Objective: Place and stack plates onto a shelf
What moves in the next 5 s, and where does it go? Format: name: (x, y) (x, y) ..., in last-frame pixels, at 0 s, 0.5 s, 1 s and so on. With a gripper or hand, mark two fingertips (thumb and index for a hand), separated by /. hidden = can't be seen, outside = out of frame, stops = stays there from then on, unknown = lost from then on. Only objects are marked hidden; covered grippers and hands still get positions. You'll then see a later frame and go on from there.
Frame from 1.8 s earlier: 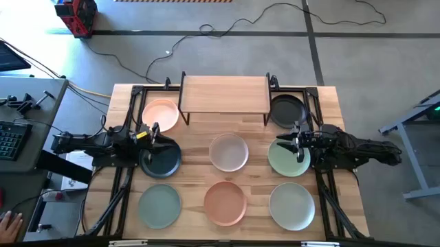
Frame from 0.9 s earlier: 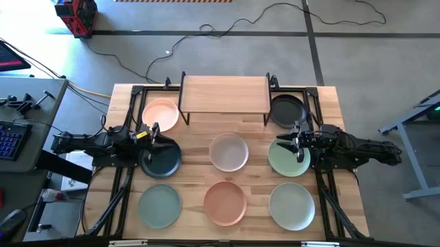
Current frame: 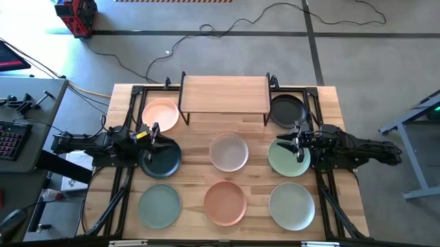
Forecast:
robot's left gripper: (174, 142)/(173, 146) (174, 142)/(173, 146) (174, 142)/(173, 146) (174, 138)/(173, 142) (169, 129)/(169, 133) (172, 132)/(172, 136) stops
robot's right gripper: (276, 143)/(276, 138) (276, 143)/(276, 138) (276, 143)/(276, 138) (276, 143)/(276, 138) (276, 143)/(276, 138) (286, 115)/(287, 112) (308, 94)/(310, 91) (294, 92)/(299, 87) (289, 115)/(293, 110) (285, 125)/(289, 120) (286, 132)/(290, 127)

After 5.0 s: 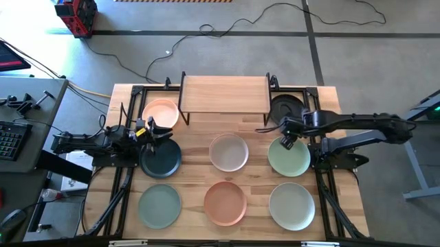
robot's right gripper: (286, 132)/(290, 127) (286, 133)/(290, 128) (280, 133)/(283, 128) (278, 131)/(281, 126) (280, 131)/(282, 126) (280, 130)/(282, 125) (286, 134)/(288, 129) (286, 136)/(289, 131) (286, 128)/(291, 123) (292, 96)/(298, 93) (298, 78)/(304, 79)

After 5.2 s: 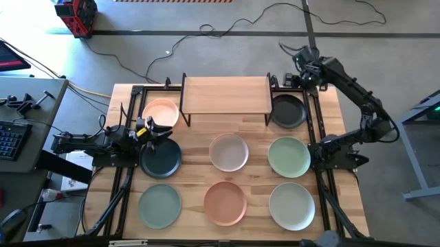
robot's right gripper: (294, 88)/(301, 89) (293, 119)/(299, 120) (290, 119)/(296, 122) (297, 119)/(302, 123) (295, 119)/(299, 123) (292, 120)/(296, 124) (289, 122)/(292, 127) (290, 123)/(293, 128) (290, 120)/(293, 125) (290, 113)/(294, 118) (285, 113)/(289, 118)

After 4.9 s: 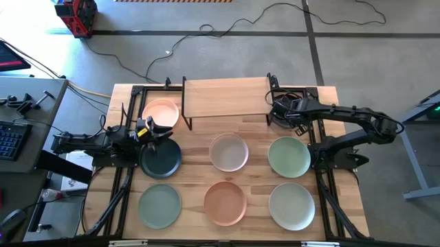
wooden shelf with black frame: (228, 99) (223, 99) (220, 98) stops
robot's right gripper: (286, 113)/(290, 118) (281, 115)/(284, 119) (280, 116)/(284, 120) (278, 91)/(283, 94) (274, 60)/(280, 61) (284, 81)/(290, 82) (280, 104)/(285, 100) (278, 114)/(282, 109) (278, 98)/(284, 97) (277, 72)/(283, 74) (278, 83)/(283, 86)

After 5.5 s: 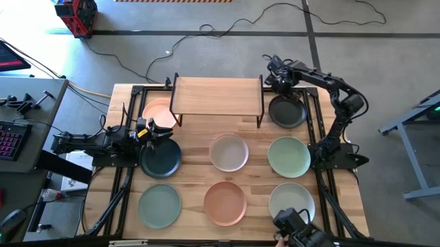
black plate: (287, 111) (287, 111) (287, 111) (287, 111) (287, 111) (287, 110) (287, 109) (287, 107) (286, 103) (284, 100) (283, 99)
hand on the right: (280, 239)/(287, 237) (278, 236)/(286, 235) (275, 234)/(283, 233) (273, 233)/(281, 233) (272, 232)/(280, 233) (271, 232)/(279, 234) (272, 233)/(279, 235) (275, 237)/(282, 237) outside outside outside
robot's right gripper: (277, 94)/(281, 98) (277, 95)/(281, 99) (274, 96)/(278, 100) (273, 98)/(277, 102) (273, 98)/(277, 102) (273, 98)/(274, 100) (272, 98)/(272, 98) (273, 94)/(273, 94) (276, 87)/(276, 87) stops

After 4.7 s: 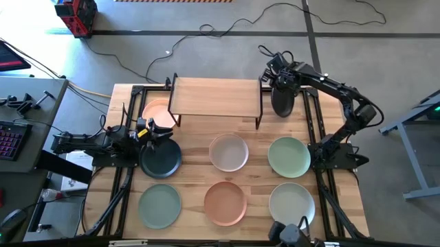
black plate: (283, 99) (283, 99) (277, 87) (270, 74) (262, 66) (247, 73) (239, 85) (236, 92) (236, 95) stops
robot's left gripper: (173, 130)/(173, 134) (173, 130)/(173, 134) (173, 130)/(173, 134) (173, 131)/(173, 134) (173, 131)/(173, 134) (173, 131)/(173, 134) (173, 129)/(173, 130) (170, 123)/(171, 124) stops
robot's right gripper: (274, 86)/(274, 86) (275, 86)/(275, 86) (273, 81)/(273, 81) (266, 75)/(266, 75) (255, 71)/(255, 71) (243, 84)/(243, 84) (239, 99)/(239, 99) (235, 107)/(235, 107) (237, 110)/(237, 110) (238, 114)/(238, 114) (238, 115)/(238, 115)

